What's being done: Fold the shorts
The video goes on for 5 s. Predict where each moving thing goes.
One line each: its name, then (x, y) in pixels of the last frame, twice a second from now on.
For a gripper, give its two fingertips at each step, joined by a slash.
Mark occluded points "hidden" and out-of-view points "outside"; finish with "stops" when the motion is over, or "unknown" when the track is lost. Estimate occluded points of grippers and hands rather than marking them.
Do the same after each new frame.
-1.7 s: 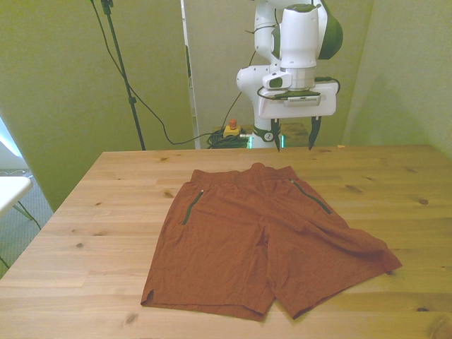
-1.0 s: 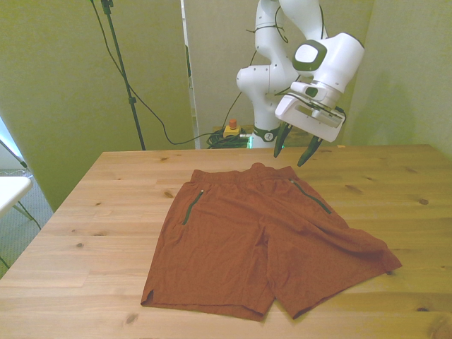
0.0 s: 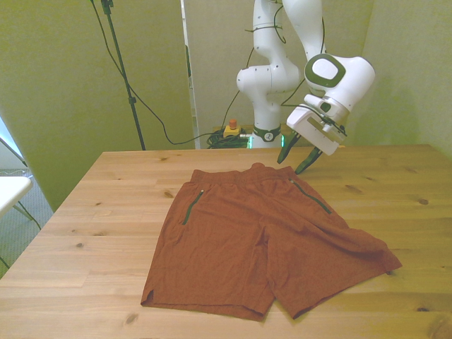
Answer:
rust-orange shorts: (257, 246) (257, 246) (257, 246) (257, 246) (257, 245) (258, 242) (258, 238) (245, 235) (240, 237) (237, 237) (235, 237)
gripper: (281, 161)/(297, 171) (277, 163)/(293, 173) (279, 169)/(289, 175) (283, 173)/(287, 175) (284, 172)/(284, 172) (284, 150)/(284, 150) (263, 140)/(263, 140) (223, 147)/(223, 147) (209, 174)/(209, 174) (208, 163)/(208, 163) (204, 170)/(205, 170)

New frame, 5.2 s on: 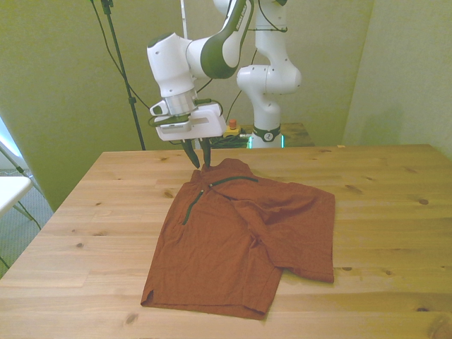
rust-orange shorts: (235, 237) (235, 237) (235, 237) (235, 237) (235, 237) (235, 238) (235, 238) (235, 239) (231, 239) (223, 243) (212, 248)
gripper: (199, 166)/(206, 166) (243, 158)/(263, 160) (297, 168)/(319, 173) (304, 179)/(323, 184) (288, 185)/(309, 192) (292, 193)/(313, 199) (296, 199)/(306, 202) (299, 204)/(301, 204) (285, 202)/(285, 202) (238, 210)/(238, 210) (179, 216)/(179, 216)

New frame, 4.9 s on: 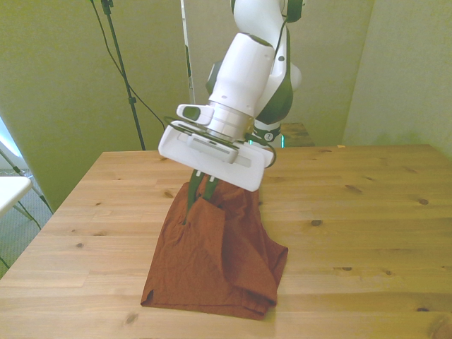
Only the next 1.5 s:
rust-orange shorts: (215, 246) (199, 253) stops
gripper: (191, 216)/(191, 216) (144, 226)/(145, 227) (137, 217)/(151, 223) (217, 167)/(248, 169)

